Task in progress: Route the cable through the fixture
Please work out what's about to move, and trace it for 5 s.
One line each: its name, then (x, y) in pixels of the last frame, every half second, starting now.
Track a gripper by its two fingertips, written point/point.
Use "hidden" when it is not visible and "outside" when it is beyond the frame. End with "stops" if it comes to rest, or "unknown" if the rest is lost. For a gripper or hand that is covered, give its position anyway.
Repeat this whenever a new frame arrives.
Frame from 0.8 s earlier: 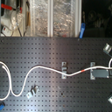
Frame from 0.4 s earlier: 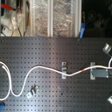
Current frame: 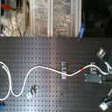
robot gripper: (110, 72)/(110, 75) (107, 74)/(106, 76) (100, 72)/(99, 74) (97, 74)/(97, 76) (95, 76)/(94, 79) (92, 77)/(92, 79) (89, 76)/(89, 78) (86, 75)/(86, 77) (84, 74)/(84, 76) (83, 72)/(83, 75) (82, 73)/(82, 75)

